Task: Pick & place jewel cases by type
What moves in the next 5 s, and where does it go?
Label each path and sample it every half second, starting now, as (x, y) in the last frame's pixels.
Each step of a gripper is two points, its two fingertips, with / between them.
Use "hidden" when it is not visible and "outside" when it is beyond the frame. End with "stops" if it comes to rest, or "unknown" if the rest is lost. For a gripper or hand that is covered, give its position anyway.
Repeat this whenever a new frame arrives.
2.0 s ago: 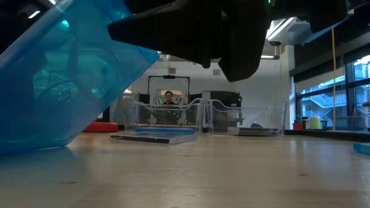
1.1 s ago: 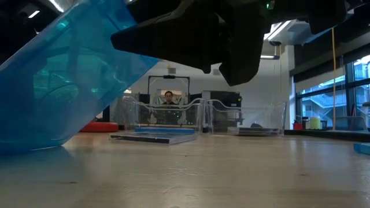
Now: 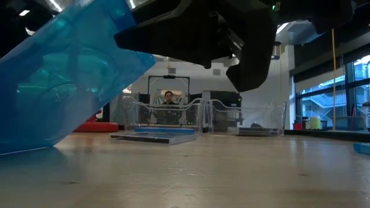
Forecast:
translucent blue disc case: (58, 74) (58, 71) (58, 65) (60, 51) (65, 43) (99, 30) (139, 16) (171, 9) (173, 32) (175, 55) (176, 72)
robot's left gripper: outside/(1, 117) outside/(7, 93) outside outside/(4, 10) outside (32, 49)/(54, 17) (63, 45)/(79, 15) (96, 16)/outside (107, 26)/(117, 2) (114, 37)/(125, 17) (120, 47)/(132, 30)
robot's right gripper: (119, 42)/(120, 28) (123, 46)/(122, 34) (125, 43)/(123, 34) (125, 39)/(124, 33) (126, 41)/(127, 37) (143, 28)/(143, 24) (181, 14)/(180, 11) outside (199, 8)/(201, 11) (203, 31)/(204, 35) (195, 65)/(196, 69)

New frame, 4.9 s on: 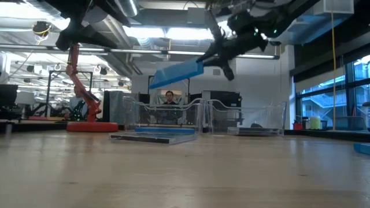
translucent blue disc case: (176, 73) (174, 69) (190, 76) (191, 76) (182, 69) (169, 60) (160, 53) (156, 45) (148, 20) (142, 15) (144, 28)
robot's left gripper: (119, 46)/(131, 28) (122, 51)/(133, 34) (122, 51)/(134, 34) (126, 53)/(137, 41) (146, 45)/(151, 46) (147, 54)/(150, 56) (151, 54)/(151, 54) (150, 49)/(150, 49) (145, 15)/(145, 15) (130, 7)/(130, 7) (138, 25)/(138, 24)
robot's right gripper: (197, 63)/(199, 66) (185, 54)/(186, 57) (205, 59)/(206, 60) (197, 56)/(198, 57) (195, 51)/(194, 51) (182, 39)/(181, 39) (176, 34)/(176, 34) (191, 29)/(190, 26) outside outside/(178, 3) outside

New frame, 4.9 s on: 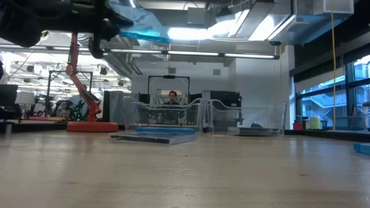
translucent blue disc case: (140, 24) (159, 45) (166, 69) (165, 76) (169, 88) (170, 91) (170, 97) (170, 98) (169, 101) (169, 107) (167, 110)
robot's left gripper: (134, 24)/(134, 23) (152, 40)/(152, 39) (162, 65)/(162, 64) (167, 74)/(167, 73) (169, 84)/(169, 84) (172, 87)/(172, 87) (172, 93)/(173, 93) (171, 93)/(171, 92) (171, 96)/(172, 89) (170, 98)/(173, 88) (173, 97)/(175, 87)
robot's right gripper: outside outside outside outside/(231, 2) (233, 12)/(234, 21) (239, 8)/(239, 17) stops

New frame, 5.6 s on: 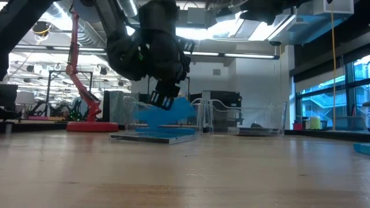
translucent blue disc case: (164, 113) (164, 118) (163, 123) (163, 127) stops
robot's left gripper: (175, 85)/(179, 74) (175, 82)/(181, 71) (188, 68)/(196, 55) (224, 50)/(232, 34) (251, 44)/(254, 26) (244, 26)/(247, 12) outside (208, 27)/(211, 10) (200, 48)/(203, 35) (148, 88)/(155, 79) (130, 130)/(141, 124)
robot's right gripper: (240, 10)/(240, 18) (241, 14)/(241, 22) (242, 18)/(241, 25) (238, 29)/(237, 36) (237, 29)/(236, 38) (237, 26)/(236, 36) (230, 39)/(232, 51) (211, 53)/(213, 65) (201, 82)/(207, 92) (190, 100)/(198, 111) (177, 116)/(186, 126)

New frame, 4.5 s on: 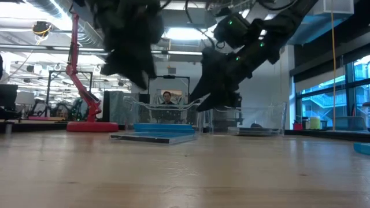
clear CD jewel case with black insert: (154, 138) (154, 138) (154, 138) (156, 138) (156, 138) (153, 136) (151, 135) (147, 131) (140, 115) (135, 106) (132, 105)
robot's left gripper: (148, 88)/(155, 79) (130, 130)/(141, 124) (122, 142)/(132, 139) (106, 143)/(113, 143) (105, 143)/(110, 144) (104, 144)/(108, 145) (103, 144)/(107, 145) (96, 145)/(100, 146) (95, 144)/(98, 146) (96, 144)/(99, 146) (93, 144)/(94, 147)
robot's right gripper: (190, 100)/(198, 111) (177, 116)/(186, 126) (180, 129)/(189, 136) (185, 127)/(191, 140) (187, 116)/(193, 135) (193, 109)/(190, 128) (198, 114)/(186, 125) (195, 121)/(181, 125) (188, 96)/(173, 95) (172, 82)/(159, 74) (166, 85)/(155, 70)

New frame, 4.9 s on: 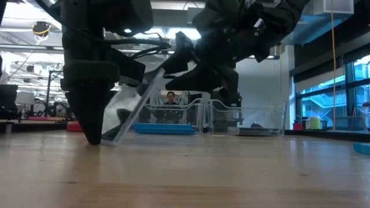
clear CD jewel case with black insert: (132, 106) (129, 100) (129, 100) (132, 100) (134, 101) (136, 103) (134, 102) (132, 101) (129, 101) (148, 82) (170, 58)
robot's left gripper: (93, 144)/(95, 147) (96, 143)/(97, 146) (105, 140)/(96, 146) (107, 140)/(95, 146) (108, 140)/(95, 146) (107, 141)/(93, 146) (91, 140)/(72, 141) (55, 109)/(29, 100) (73, 105)/(51, 98) (82, 76)/(70, 68) (113, 52)/(109, 47)
robot's right gripper: (167, 87)/(156, 74) (165, 81)/(153, 64) (165, 76)/(152, 57) (160, 70)/(150, 52) (164, 78)/(154, 65) (164, 78)/(156, 68) (162, 75)/(157, 68) (162, 76)/(157, 68) (161, 75)/(158, 71) (160, 75)/(158, 72) (167, 32)/(167, 31)

